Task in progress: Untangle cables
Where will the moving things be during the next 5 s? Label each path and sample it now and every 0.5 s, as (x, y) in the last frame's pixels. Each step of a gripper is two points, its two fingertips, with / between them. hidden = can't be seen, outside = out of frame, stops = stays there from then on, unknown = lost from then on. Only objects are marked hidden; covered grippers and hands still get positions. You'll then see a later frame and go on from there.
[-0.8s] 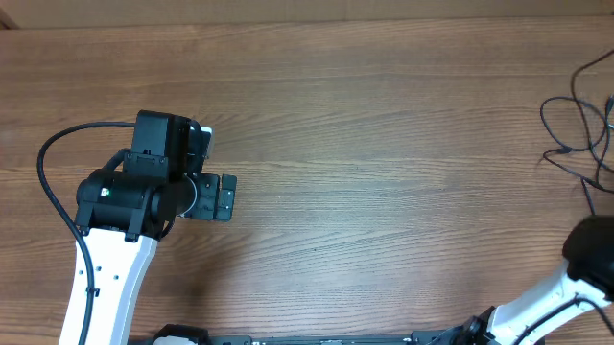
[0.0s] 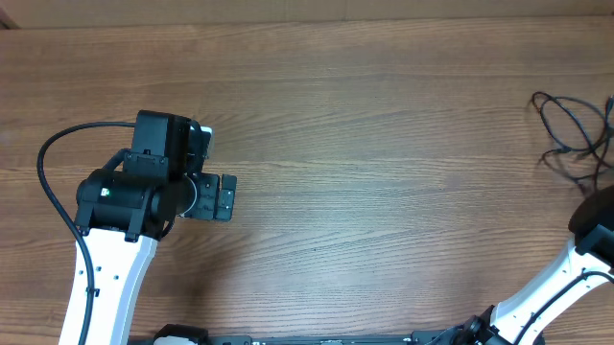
robot's left gripper: (173, 187)/(228, 194) (173, 187)/(228, 194) (173, 187)/(228, 194) (173, 187)/(228, 194) (172, 187)/(227, 194) (176, 151)/(233, 158) (159, 177)/(221, 186) (180, 200)/(231, 205) stops
robot's right gripper: outside outside (492, 54)/(550, 74) (487, 55)/(543, 76) (487, 55)/(543, 76) (486, 55)/(542, 76) (486, 55)/(542, 76) (486, 55)/(542, 76) (486, 55)/(542, 76) (486, 55)/(542, 76) (501, 29)/(555, 59)

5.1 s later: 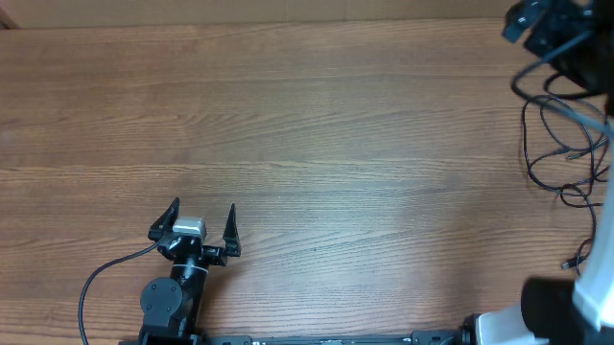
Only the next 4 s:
robot's right gripper: (518, 15)/(571, 50) (510, 69)/(554, 90) (502, 144)/(543, 152) (495, 165)/(534, 174) (464, 187)/(512, 194) (455, 190)/(508, 191) stops

